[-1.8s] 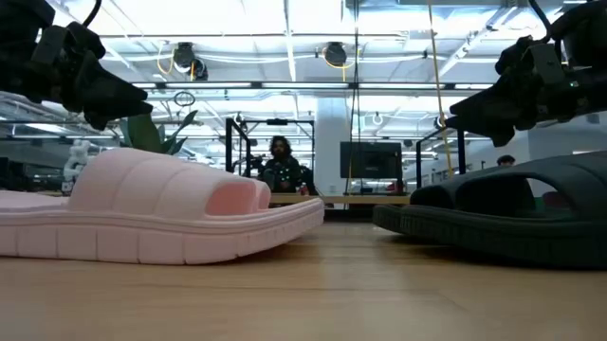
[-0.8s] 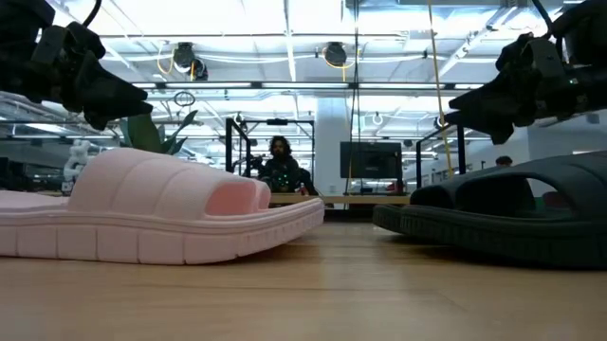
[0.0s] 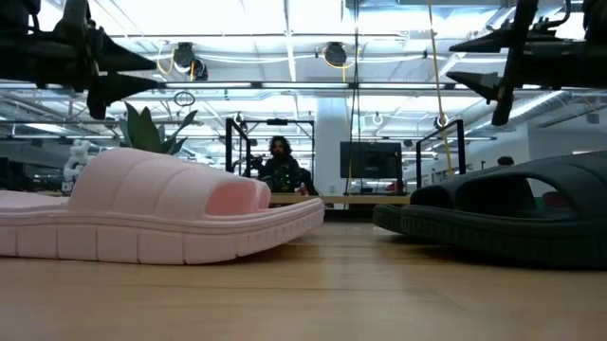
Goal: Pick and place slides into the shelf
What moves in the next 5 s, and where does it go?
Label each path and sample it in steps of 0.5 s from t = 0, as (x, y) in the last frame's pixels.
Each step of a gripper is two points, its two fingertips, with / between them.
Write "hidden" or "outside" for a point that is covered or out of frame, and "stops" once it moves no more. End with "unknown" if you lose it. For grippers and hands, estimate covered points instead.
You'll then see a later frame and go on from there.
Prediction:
pink slide sandal: (207, 202) (207, 202) (207, 202) (207, 202) (207, 202) (207, 202) (207, 202) (207, 202) (208, 202) (220, 187) (245, 102)
robot's left gripper: (158, 85)/(158, 68) (154, 45)/(148, 20) (154, 3)/outside (141, 26)/outside (159, 109)/(151, 72) (187, 158)/(199, 123) (195, 176)/(211, 147) (195, 189)/(213, 161) (211, 203)/(231, 175) (242, 177)/(242, 176) (255, 65)/(255, 65)
robot's right gripper: (449, 64)/(448, 86) (456, 27)/(449, 52) outside outside outside outside outside outside outside outside outside

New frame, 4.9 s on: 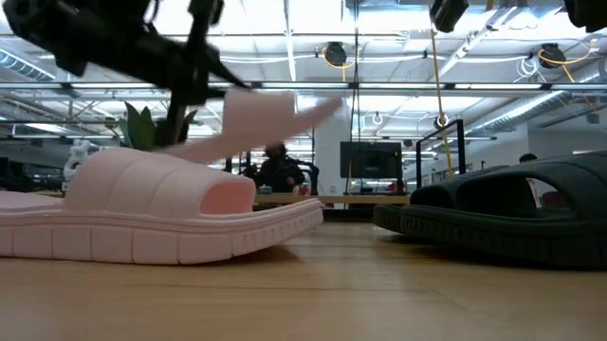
pink slide sandal: (247, 127) (241, 2) (299, 11) (304, 66) (291, 86) (287, 110) (283, 129) (278, 145) (273, 162) (276, 175) (277, 179)
robot's left gripper: (260, 93)/(260, 93) outside outside (304, 53)/(304, 53) (296, 57)/(296, 57) (300, 87)/(300, 87) (300, 114)/(300, 114) (293, 133)/(293, 133) (285, 143)/(285, 143) (287, 158)/(287, 158) (290, 165)/(290, 165)

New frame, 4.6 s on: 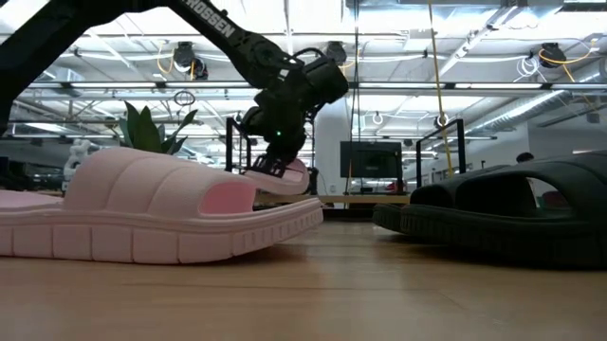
pink slide sandal: (277, 177) (277, 179) (275, 181) (279, 179) (282, 178) (285, 176) (292, 176) (298, 175) (303, 171) (304, 166) (306, 162)
robot's left gripper: (288, 160)/(288, 160) (289, 165)/(289, 165) (286, 168)/(286, 168) (289, 168)/(291, 164) (291, 167)/(296, 157) (296, 157)/(301, 145) (301, 154)/(306, 142) (306, 154)/(310, 142) (311, 150)/(312, 144) (310, 143)/(312, 137) (313, 138)/(315, 133)

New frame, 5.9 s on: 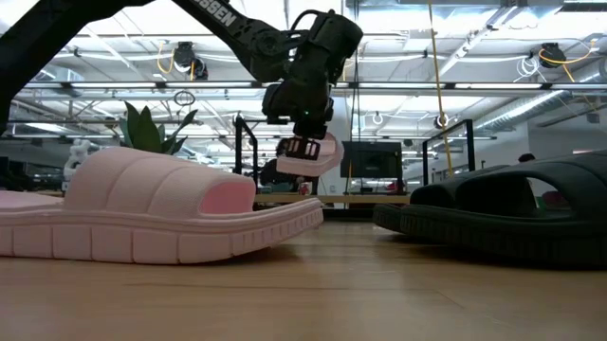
pink slide sandal: (310, 155) (311, 154) (308, 151) (303, 147) (302, 150) (298, 156) (293, 163) (293, 167) (294, 169) (293, 172) (291, 174)
robot's left gripper: (316, 129)/(317, 123) (317, 128)/(318, 122) (313, 123)/(314, 117) (307, 117)/(308, 111) (305, 121)/(306, 115) (306, 132)/(307, 126) (297, 137)/(298, 130) (296, 141)/(298, 126) (297, 144)/(299, 122) (296, 148)/(299, 121) (295, 151)/(298, 120)

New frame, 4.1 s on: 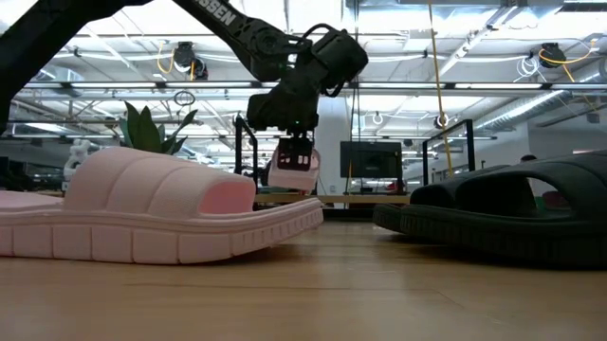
pink slide sandal: (294, 169) (292, 173) (291, 174) (295, 174) (295, 171) (286, 170) (285, 172) (283, 175) (282, 177) stops
robot's left gripper: (297, 144)/(299, 121) (296, 149)/(298, 120) (295, 151)/(298, 120) (299, 149)/(301, 117) (295, 144)/(297, 112) (290, 143)/(295, 111) (288, 146)/(295, 115) (288, 150)/(296, 120) (288, 158)/(297, 129) (289, 160)/(297, 131) (292, 162)/(302, 133)

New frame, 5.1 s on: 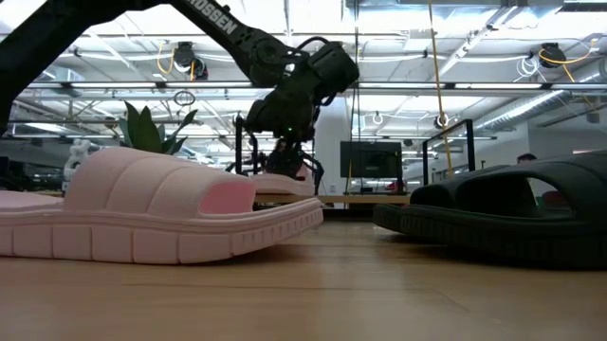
robot's left gripper: (292, 161)/(302, 132) (294, 155)/(304, 125) (300, 134)/(308, 101) (284, 19)/outside outside outside outside outside stops
robot's right gripper: outside outside outside outside outside (296, 33)/(305, 46) (298, 93)/(307, 94) (291, 138)/(298, 136) (298, 160)/(304, 155) (294, 158)/(301, 152) (295, 167)/(302, 161)

